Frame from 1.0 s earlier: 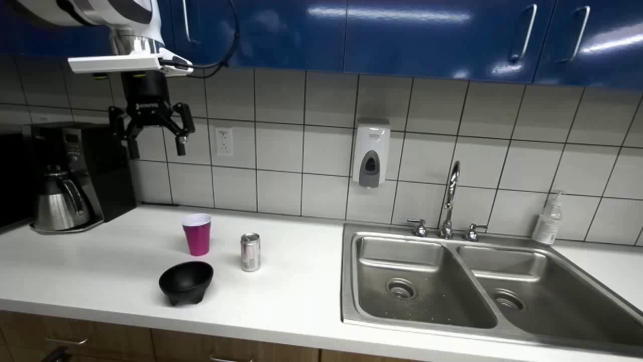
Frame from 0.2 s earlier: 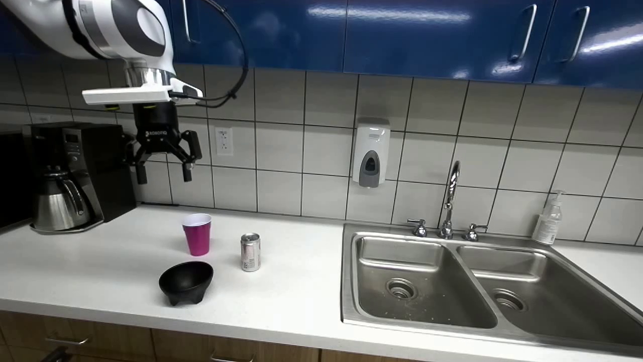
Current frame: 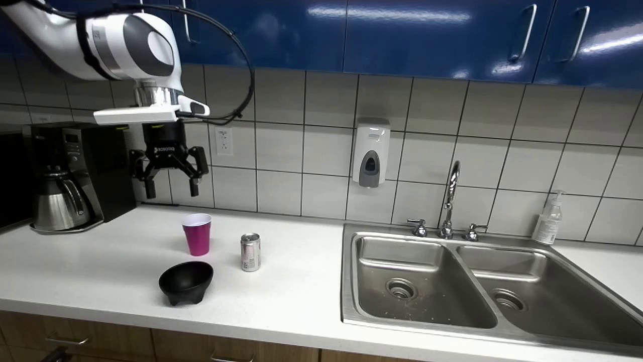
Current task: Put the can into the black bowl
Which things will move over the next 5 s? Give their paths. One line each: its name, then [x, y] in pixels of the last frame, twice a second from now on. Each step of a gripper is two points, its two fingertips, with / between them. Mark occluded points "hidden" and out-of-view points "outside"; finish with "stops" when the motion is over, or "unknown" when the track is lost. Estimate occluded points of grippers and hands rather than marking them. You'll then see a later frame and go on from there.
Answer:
silver can: [250, 252] [250, 252] [250, 252] [250, 252] [250, 252] [250, 252] [250, 252] [250, 250] [250, 246] [250, 242] [244, 216]
gripper: [194, 195]/[153, 197] [208, 226]/[172, 228] [224, 238]/[192, 238] [245, 238]/[218, 238] [254, 241]/[229, 240] [260, 242]/[235, 242] [261, 245]/[237, 244] [262, 247]/[237, 246] [259, 250]/[241, 249] [259, 246]/[242, 245] [255, 214]/[238, 212]

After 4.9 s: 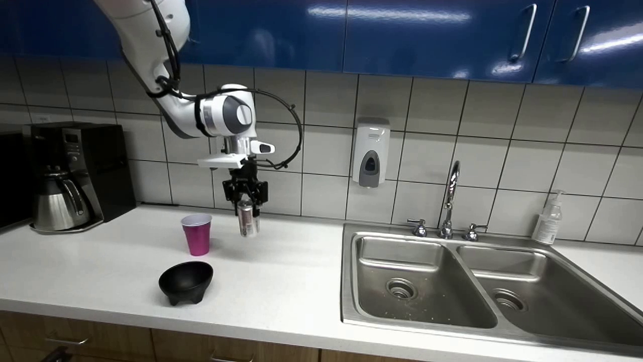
silver can: [247, 218] [224, 204] [196, 220] [190, 231] [184, 241] [182, 252] [184, 261] [186, 265] [187, 269] stops
gripper: [257, 218]/[240, 216] [233, 202]/[214, 200] [207, 217]/[186, 216] [201, 230]/[179, 229] [194, 239]/[172, 239] [193, 249]/[170, 249] [195, 258]/[172, 259] [197, 261]/[174, 262] [199, 266]/[176, 268] [201, 265]/[173, 267] [204, 254]/[171, 256]

